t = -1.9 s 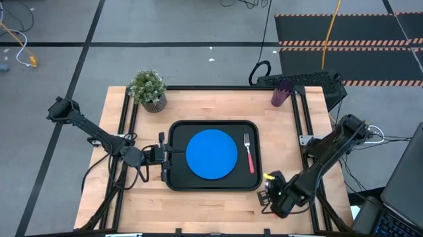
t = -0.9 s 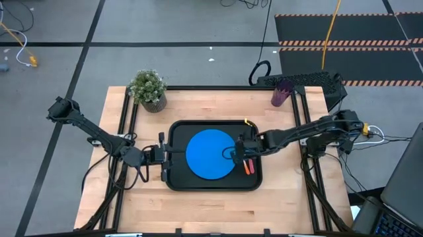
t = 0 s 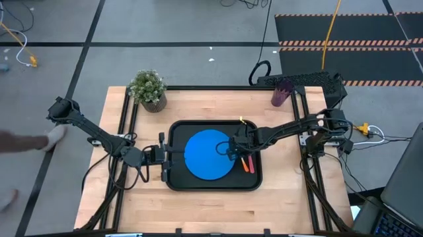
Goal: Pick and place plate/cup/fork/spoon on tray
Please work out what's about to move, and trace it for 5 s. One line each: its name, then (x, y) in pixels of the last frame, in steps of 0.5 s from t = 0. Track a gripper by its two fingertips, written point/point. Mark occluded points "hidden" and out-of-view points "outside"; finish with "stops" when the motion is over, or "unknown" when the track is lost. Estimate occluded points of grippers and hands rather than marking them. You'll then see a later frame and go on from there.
robot's left gripper: (185, 152)/(186, 159) (185, 152)/(186, 159) (185, 152)/(186, 159) (185, 152)/(186, 159) (185, 149)/(186, 155) (187, 138)/(188, 144) (187, 129)/(189, 134) (187, 122)/(189, 127) stops
robot's right gripper: (239, 152)/(239, 152) (240, 151)/(241, 151) (238, 145)/(239, 144) (237, 140)/(238, 139) (239, 146)/(240, 144) (231, 135)/(232, 134) (236, 134)/(236, 132) (238, 135)/(238, 134) (236, 138)/(236, 133) (235, 136)/(235, 131) (238, 137)/(239, 131)

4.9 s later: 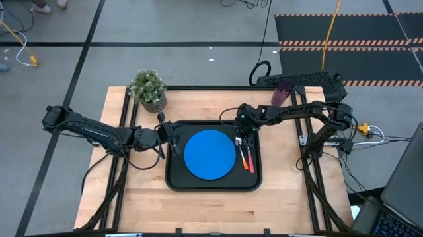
robot's right gripper: (238, 136)/(238, 131) (239, 137)/(239, 132) (239, 135)/(239, 134) (238, 130)/(238, 130) (241, 132)/(241, 132) (243, 134)/(243, 134) (241, 135)/(241, 135) (242, 137)/(242, 137) (241, 139)/(241, 139) (240, 138)/(243, 136) (242, 136)/(244, 133)

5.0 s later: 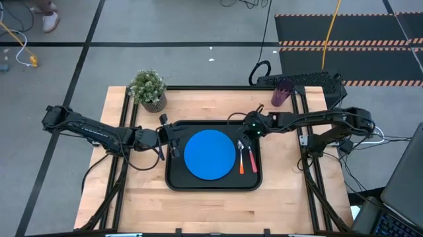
robot's right gripper: (242, 136)/(244, 133) (246, 138)/(247, 135) (247, 136)/(248, 133) (248, 134)/(249, 131) (251, 138)/(253, 135) (248, 137)/(249, 134) (250, 138)/(251, 135) (246, 128)/(248, 124) (247, 131)/(248, 128) (248, 135)/(249, 132) (252, 133)/(253, 129)

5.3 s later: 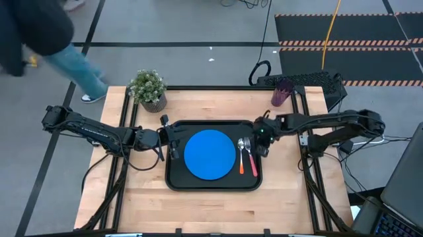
translucent purple cup: (282, 93) (282, 93) (282, 93) (282, 93) (282, 93) (282, 93) (282, 93) (282, 93) (280, 92) (255, 97) (218, 114)
robot's right gripper: (256, 145)/(257, 141) (255, 158)/(256, 155) (253, 161)/(254, 157) (253, 161)/(254, 157) (255, 143)/(256, 139) (269, 101)/(272, 98) (277, 96)/(281, 94) (278, 90)/(282, 88) (276, 94)/(278, 93) (256, 94)/(256, 94) (224, 124)/(224, 124)

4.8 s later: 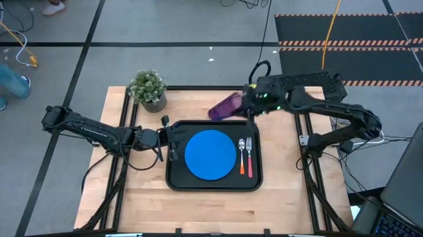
translucent purple cup: (226, 107) (206, 124) (203, 134) (197, 145) (191, 153) (191, 155) (190, 155) (191, 156) (192, 155) (190, 155) (189, 155)
robot's left gripper: (188, 131)/(189, 137) (185, 131)/(186, 137) (183, 124)/(183, 130) (182, 130)/(181, 137) (185, 137)/(182, 143) (189, 141)/(185, 147) (191, 146)/(188, 152) (189, 149)/(187, 152) (185, 150)/(185, 150) (185, 151)/(185, 151) (187, 153)/(186, 155)
robot's right gripper: (231, 113)/(231, 113) (214, 131)/(214, 131) (214, 141)/(214, 141) (207, 150)/(207, 150) (201, 162)/(201, 162) (201, 157)/(201, 157) (199, 159)/(199, 159) (200, 161)/(200, 161) (198, 160)/(197, 158) (197, 161)/(197, 160) (197, 163)/(197, 163)

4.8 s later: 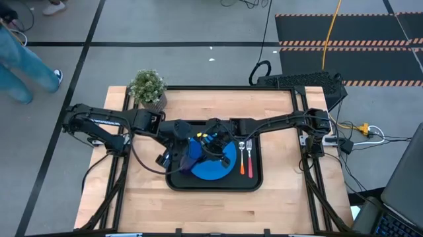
translucent purple cup: (190, 155) (188, 154) (187, 154) (185, 153) (185, 153) (184, 155) (183, 158) (192, 155) (204, 151) (217, 146) (212, 152)
robot's left gripper: (186, 153)/(186, 154) (188, 149)/(184, 156) (185, 152)/(184, 155) (182, 152)/(182, 152) (182, 154)/(182, 154) (177, 151)/(176, 153) (176, 149)/(174, 154) (176, 150)/(174, 155) (176, 151)/(174, 156) (180, 142)/(178, 146) (188, 131)/(187, 134)
robot's right gripper: (197, 161)/(197, 161) (196, 162)/(196, 162) (196, 163)/(196, 162) (194, 162)/(194, 162) (194, 163)/(194, 163) (191, 163)/(191, 163) (191, 164)/(190, 162) (193, 164)/(192, 162) (194, 167)/(189, 159) (195, 159)/(191, 152) (224, 161)/(220, 152)

